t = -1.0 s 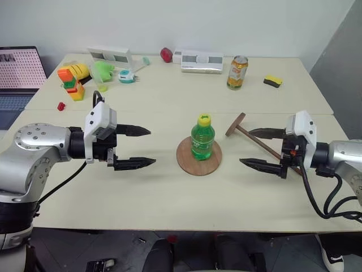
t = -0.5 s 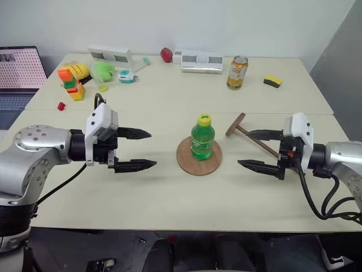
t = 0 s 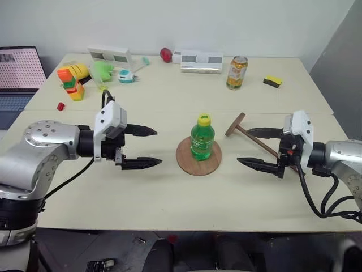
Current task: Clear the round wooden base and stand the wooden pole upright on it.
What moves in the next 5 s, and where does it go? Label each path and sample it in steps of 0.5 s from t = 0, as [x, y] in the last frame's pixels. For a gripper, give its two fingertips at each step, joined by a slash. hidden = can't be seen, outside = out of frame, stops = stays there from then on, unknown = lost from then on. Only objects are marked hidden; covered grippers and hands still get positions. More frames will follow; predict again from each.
green plastic bottle with yellow cap: [203, 138] [203, 138] [203, 138] [203, 138] [201, 135] [132, 95] [128, 101] [123, 106] [121, 106] stops
left gripper: [157, 133]/[162, 161] [173, 134]/[179, 159] [192, 134]/[200, 156] [206, 135]/[214, 155] [207, 133]/[215, 146] [127, 94]/[144, 99] [123, 99]/[142, 103] [117, 109]/[139, 116] [129, 115]/[144, 132] [142, 121]/[149, 149] [170, 132]/[167, 163]
right gripper: [246, 131]/[237, 159] [245, 130]/[235, 158] [244, 128]/[234, 156] [243, 126]/[232, 155] [243, 126]/[231, 155] [236, 128]/[224, 155] [238, 126]/[225, 152] [237, 127]/[224, 154] [248, 124]/[235, 147] [260, 120]/[245, 141] [263, 131]/[250, 145]

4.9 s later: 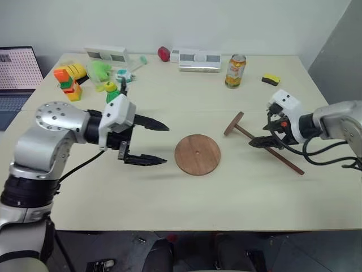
wooden pole with disc top: [259, 142] [259, 142] [259, 142] [231, 69] [199, 82] [189, 94] [191, 96] [194, 98] [196, 101] [199, 107] [198, 107]
left gripper: [169, 130]/[167, 161] [174, 139]/[169, 170] [176, 144]/[171, 175] [169, 143]/[167, 173] [167, 146]/[164, 175] [166, 149]/[164, 179] [166, 150]/[164, 180] [166, 150]/[164, 180] [167, 149]/[165, 179] stops
right gripper: [262, 129]/[249, 143] [267, 140]/[256, 152] [264, 145]/[259, 151] [224, 94]/[220, 98] [192, 109]/[188, 112] [185, 118]/[181, 122] [187, 119]/[183, 123] [189, 120]/[186, 124] [190, 122]/[187, 126] [193, 126]/[189, 130] [191, 126]/[188, 130]

